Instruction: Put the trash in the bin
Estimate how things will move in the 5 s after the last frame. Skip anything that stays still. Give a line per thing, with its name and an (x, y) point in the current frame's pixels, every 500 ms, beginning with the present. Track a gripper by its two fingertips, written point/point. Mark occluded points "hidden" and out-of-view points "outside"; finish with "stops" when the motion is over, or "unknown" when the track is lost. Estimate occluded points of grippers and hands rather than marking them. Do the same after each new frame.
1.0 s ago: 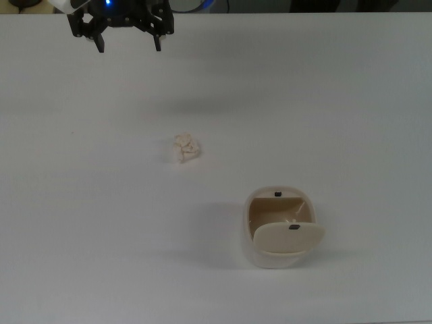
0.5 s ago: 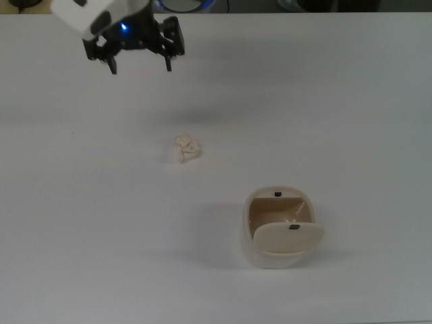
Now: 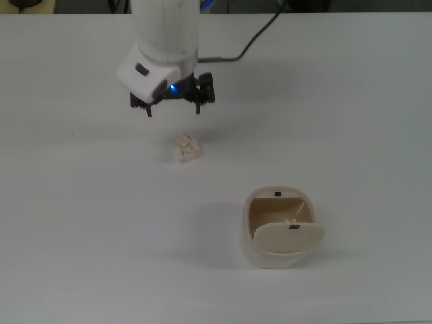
crumpled white paper: (186, 147) (186, 147) (186, 147) (187, 149) (189, 152) (214, 150) (260, 172) hidden (267, 221) (270, 218) (271, 217)
black two-finger gripper: (150, 117)/(198, 113) (156, 142)/(200, 141) (164, 146)/(205, 146) (173, 152)/(202, 152) (179, 156)/(198, 156) (206, 153)/(223, 154) (251, 179)/(269, 183) (253, 189)/(291, 200) (235, 171)/(281, 184) (199, 106)/(249, 112) (133, 74)/(186, 76)

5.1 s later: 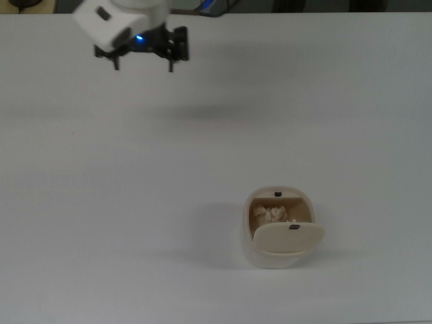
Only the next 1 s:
black two-finger gripper: (117, 70)/(171, 72) (82, 54)/(138, 57) (83, 55)/(138, 58)

